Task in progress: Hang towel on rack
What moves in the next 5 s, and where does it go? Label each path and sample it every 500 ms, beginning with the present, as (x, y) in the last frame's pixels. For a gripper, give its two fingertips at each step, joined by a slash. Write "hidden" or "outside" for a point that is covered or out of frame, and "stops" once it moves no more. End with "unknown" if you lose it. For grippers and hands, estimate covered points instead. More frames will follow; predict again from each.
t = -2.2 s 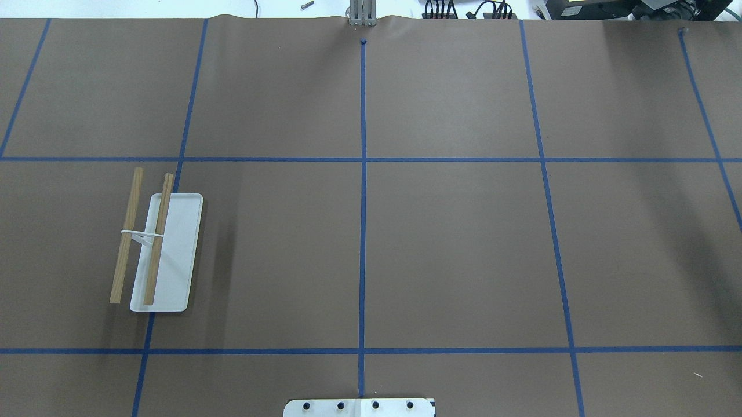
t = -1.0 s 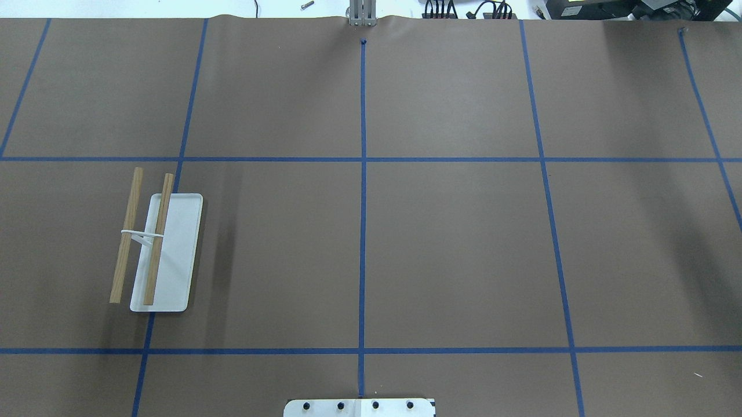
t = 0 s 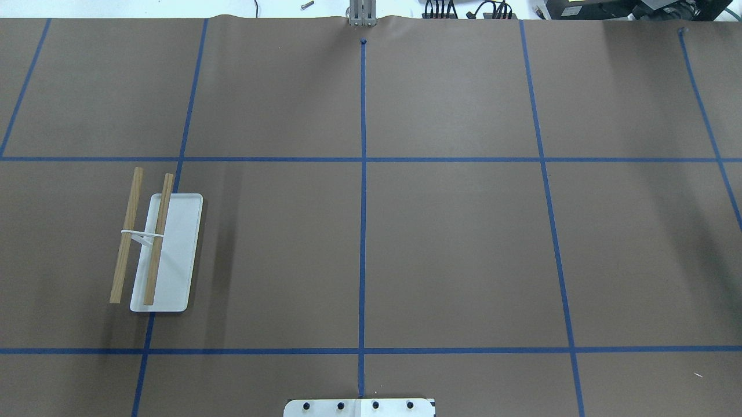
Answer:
grey towel: hidden hidden hidden hidden hidden hidden hidden (732, 114) (678, 107) (591, 111) (524, 127)
robot's left gripper: outside outside outside outside outside outside outside outside outside (14, 74)/(51, 46) (101, 70)/(138, 35)
robot's right gripper: outside outside outside outside outside outside outside outside (732, 58)/(733, 58) (633, 60)/(634, 61) (535, 81)/(537, 82)

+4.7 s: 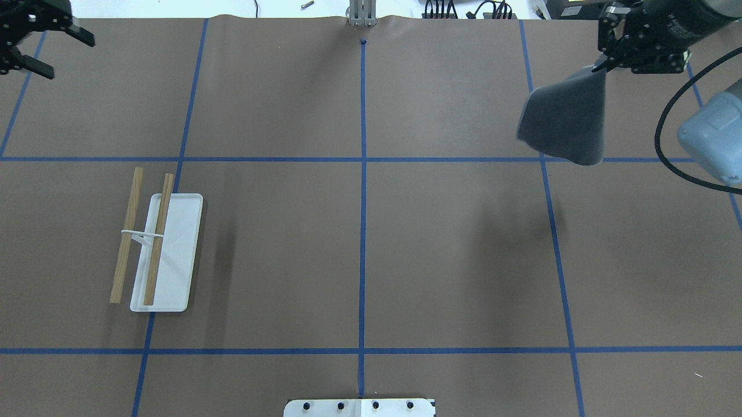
grey towel: (566, 118) (499, 131) (440, 142) (412, 140) (400, 132) (388, 124) (384, 131) (382, 134) (382, 131) (351, 161) (327, 190)
robot's left gripper: (52, 70)/(89, 41) (141, 76)/(176, 35) (262, 103)/(279, 47) (302, 116)/(310, 57) (321, 142)/(327, 85) (339, 164)/(345, 109) (341, 161)/(346, 109) (345, 155)/(349, 116) (348, 139)/(349, 135) (348, 137)/(348, 137) (333, 144)/(333, 143)
robot's right gripper: (595, 69)/(596, 70) (510, 86)/(511, 86) (456, 92)/(457, 92) (419, 92)/(420, 93) (405, 70)/(406, 70) (400, 67)/(401, 68) (392, 72)/(393, 73) (386, 74)/(388, 75) (385, 75)/(387, 75) (379, 62)/(405, 74) (381, 54)/(433, 79)

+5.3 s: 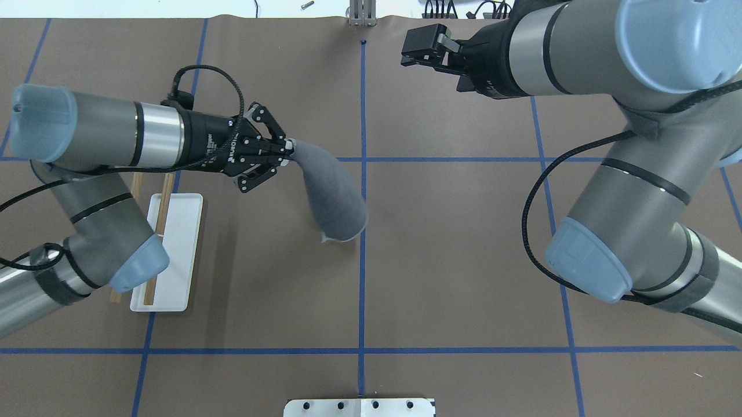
grey towel: (332, 195) (213, 223) (153, 220) (132, 214) (157, 215) stops
robot's left gripper: (302, 154)/(302, 154) (176, 194)/(176, 194) (66, 185)/(66, 185) (47, 180)/(47, 180) (39, 189)/(44, 166) outside/(3, 137) outside outside outside outside outside
robot's right gripper: (407, 59)/(457, 83) (447, 69)/(495, 92) (481, 81)/(528, 99) (499, 85)/(547, 100) (514, 91)/(561, 106) (571, 101)/(619, 112) (659, 134)/(708, 134) (731, 148)/outside outside outside outside

